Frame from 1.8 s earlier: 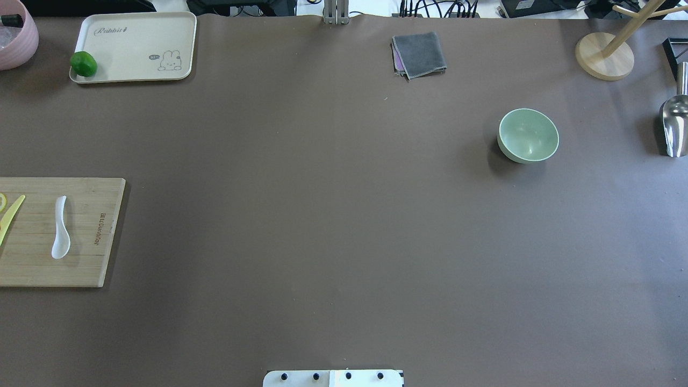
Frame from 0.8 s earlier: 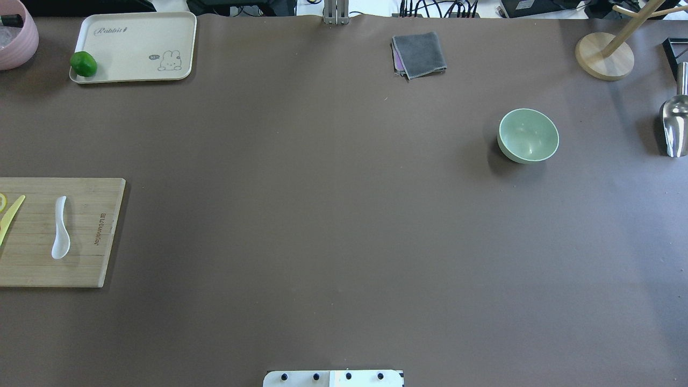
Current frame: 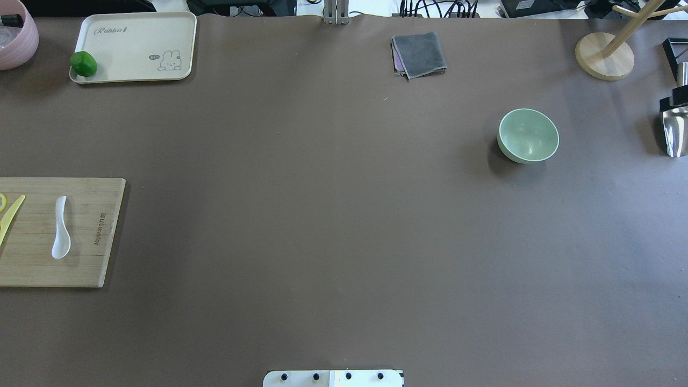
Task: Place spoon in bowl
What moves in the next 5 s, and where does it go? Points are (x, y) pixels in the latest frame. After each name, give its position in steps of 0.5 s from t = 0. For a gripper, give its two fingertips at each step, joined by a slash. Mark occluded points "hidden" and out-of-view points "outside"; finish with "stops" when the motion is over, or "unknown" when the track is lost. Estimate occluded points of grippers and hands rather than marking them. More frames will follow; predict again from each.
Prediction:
light green bowl: (528, 137) (528, 137) (528, 137) (511, 134) (447, 148) (365, 169) (331, 185) (335, 189) stops
robot's left gripper: outside outside outside outside outside outside outside (28, 146)/(64, 144) (26, 195)/(65, 187) (38, 209)/(72, 200) (48, 211)/(75, 203)
robot's right gripper: (662, 107)/outside (567, 136)/(605, 138) (533, 142)/(565, 145) (525, 146)/(539, 148) (457, 132)/(459, 132) (368, 173)/(370, 173) (343, 179)/(357, 184) (387, 115)/(427, 123) (534, 80)/(574, 80) (629, 82)/(668, 80) (677, 102)/outside

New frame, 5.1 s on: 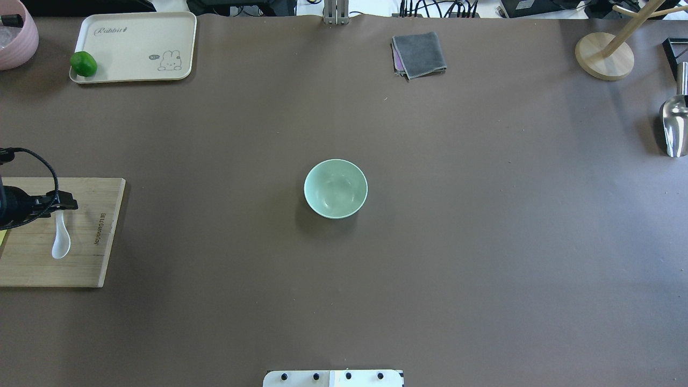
white ceramic spoon: (61, 229) (80, 220) (143, 187) (240, 180) (309, 180) (330, 180) stops
robot's left gripper: (49, 211)/(75, 204) (73, 203)/(80, 201) (166, 157)/(173, 155) (271, 157)/(278, 154) (307, 168)/(322, 160) (256, 183)/(293, 169) (163, 171)/(205, 168) (18, 132)/(64, 142) outside outside outside
robot's right gripper: (685, 105)/outside outside outside outside outside outside outside outside outside outside outside

